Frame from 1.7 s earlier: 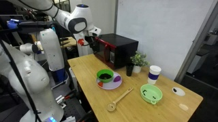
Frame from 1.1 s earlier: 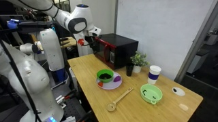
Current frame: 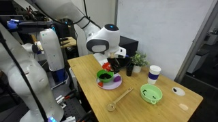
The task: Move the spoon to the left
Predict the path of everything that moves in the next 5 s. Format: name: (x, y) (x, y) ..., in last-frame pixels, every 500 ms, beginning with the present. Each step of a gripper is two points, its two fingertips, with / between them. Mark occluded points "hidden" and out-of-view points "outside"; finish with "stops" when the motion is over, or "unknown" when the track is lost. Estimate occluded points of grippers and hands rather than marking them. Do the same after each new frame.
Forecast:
wooden spoon: (119, 99) (119, 99) (119, 99) (119, 99) (119, 99) (119, 99) (119, 99) (119, 99) (118, 94) (116, 86) (112, 76)
gripper: (115, 73)/(109, 66) (120, 87)/(113, 80) (126, 97)/(117, 90) (126, 98)/(117, 92) (126, 99)/(118, 92) (126, 100)/(117, 93) (124, 101)/(115, 94) (122, 102)/(116, 97) (120, 100)/(118, 98) (120, 94)/(118, 92) (115, 78)/(113, 77)

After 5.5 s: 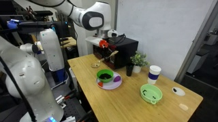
wooden spoon: (104, 59) (92, 51) (83, 45) (82, 50) (83, 57) (82, 61) (84, 65) (87, 69) (89, 71) stops
gripper: (106, 61)/(104, 60) (93, 47)/(91, 46) (85, 45)/(82, 44) (83, 52)/(81, 51) (84, 57)/(82, 57) (83, 61)/(81, 61) (84, 67)/(82, 66) (87, 70)/(86, 70) (91, 71)/(89, 70) (96, 68)/(89, 68) (101, 61)/(93, 60)

